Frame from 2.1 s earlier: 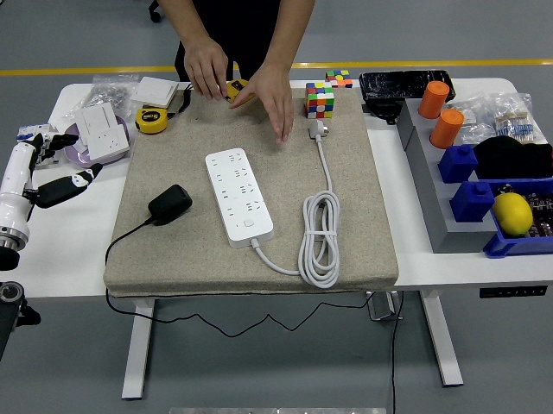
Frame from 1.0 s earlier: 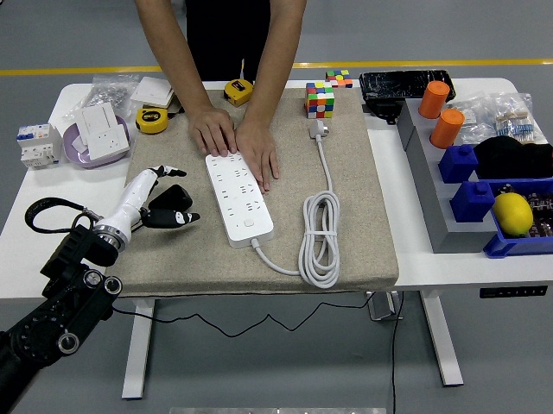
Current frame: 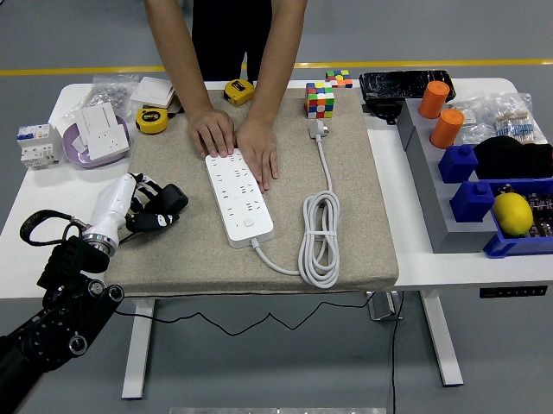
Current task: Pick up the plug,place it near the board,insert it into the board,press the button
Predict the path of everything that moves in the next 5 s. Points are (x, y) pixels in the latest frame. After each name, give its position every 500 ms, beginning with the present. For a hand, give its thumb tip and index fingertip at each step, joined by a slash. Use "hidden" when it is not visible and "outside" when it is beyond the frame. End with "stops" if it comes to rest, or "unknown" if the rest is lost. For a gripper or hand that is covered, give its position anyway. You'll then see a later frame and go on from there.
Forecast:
black power adapter plug: (167, 203) (191, 181) (213, 178) (206, 190) stops
left robot hand: (177, 217)/(162, 191) (199, 198)/(187, 168) (218, 195)/(211, 163) (211, 207)/(204, 175) (211, 211)/(205, 178) (212, 210)/(206, 176) (214, 210)/(207, 176) (216, 211)/(208, 176) (224, 193)/(212, 146) (220, 166)/(203, 128) (181, 182)/(193, 155)

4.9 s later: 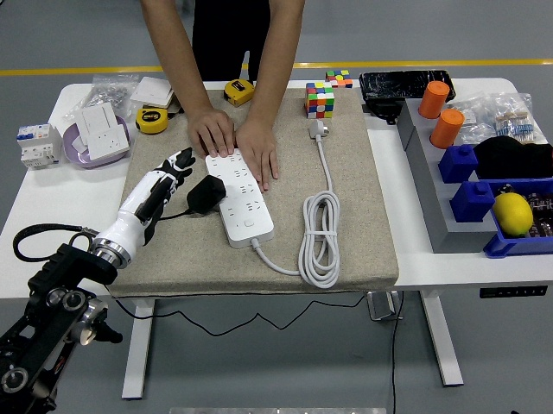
left robot hand: (175, 179)/(191, 150) (201, 195)/(200, 173) (233, 194)/(218, 172) (255, 198)/(234, 173) (267, 202)/(247, 174) (278, 201)/(258, 172) (280, 194)/(260, 165) (257, 206)/(237, 179) (270, 205)/(250, 178) (278, 190)/(259, 162) (261, 197)/(253, 181)

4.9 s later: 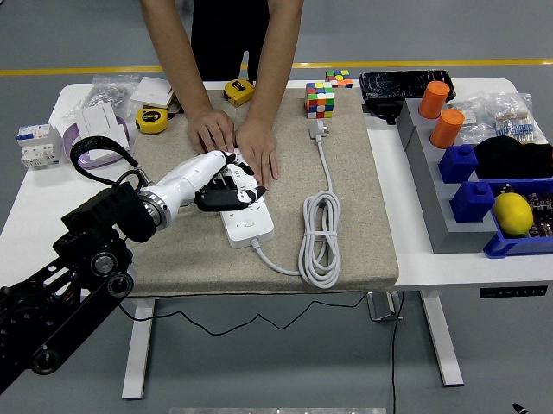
left robot hand: (264, 189)/(253, 173) (248, 228)/(252, 209) (240, 246)/(250, 223) (242, 249)/(252, 223) (244, 243)/(254, 214) (251, 208)/(259, 174) (186, 143)/(165, 95) (159, 204)/(143, 161) (144, 219)/(156, 205) (166, 223)/(172, 205) (205, 243)/(212, 215)

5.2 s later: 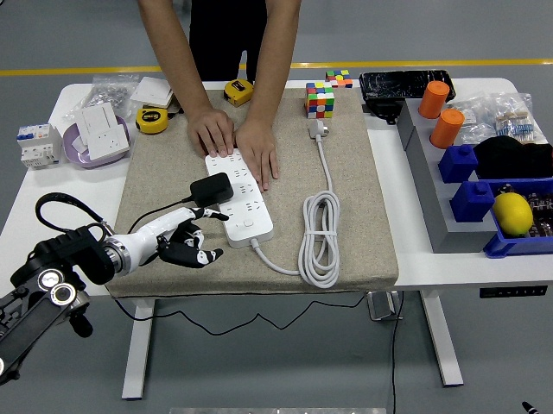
left robot hand: (221, 251)/(228, 218) (240, 251)/(246, 220) (235, 252)/(242, 221) (239, 251)/(247, 219) (240, 254)/(249, 223) (241, 254)/(250, 223) (237, 151)/(240, 113) (226, 134)/(208, 108) (236, 192)/(222, 154) (224, 203)/(214, 169) (220, 205)/(211, 175)

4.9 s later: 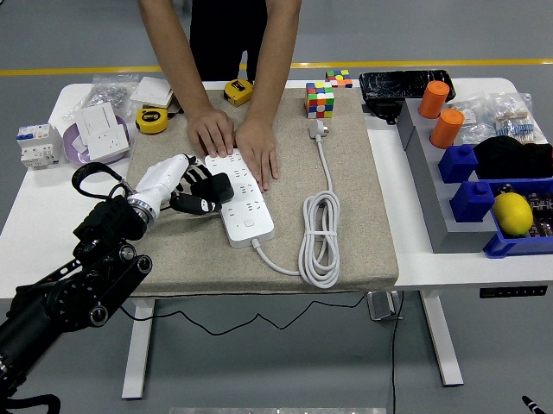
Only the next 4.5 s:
black power adapter plug: (212, 190) (212, 190) (213, 188) (196, 180) (168, 179) (168, 200) stops
left robot hand: (220, 206)/(211, 176) (221, 203)/(210, 174) (222, 201)/(209, 175) (207, 192)/(190, 169) (181, 190)/(162, 168) (184, 209)/(167, 182) (120, 118)/(105, 97) (17, 138)/(5, 126) (10, 145)/(0, 133) (33, 154)/(11, 121)
human hand on the left: (233, 138)/(231, 153) (233, 138)/(231, 153) (233, 138)/(231, 153) (233, 138)/(231, 153) (233, 137)/(230, 153) (232, 136)/(230, 153) (234, 76)/(233, 93) (232, 9)/(231, 16) (265, 22)/(259, 25) (219, 16)/(213, 16)
human hand on the right: (238, 149)/(262, 191) (238, 149)/(262, 191) (238, 149)/(262, 191) (238, 149)/(262, 191) (240, 113)/(259, 147) (246, 23)/(252, 38) outside outside outside (340, 34)/(347, 38)

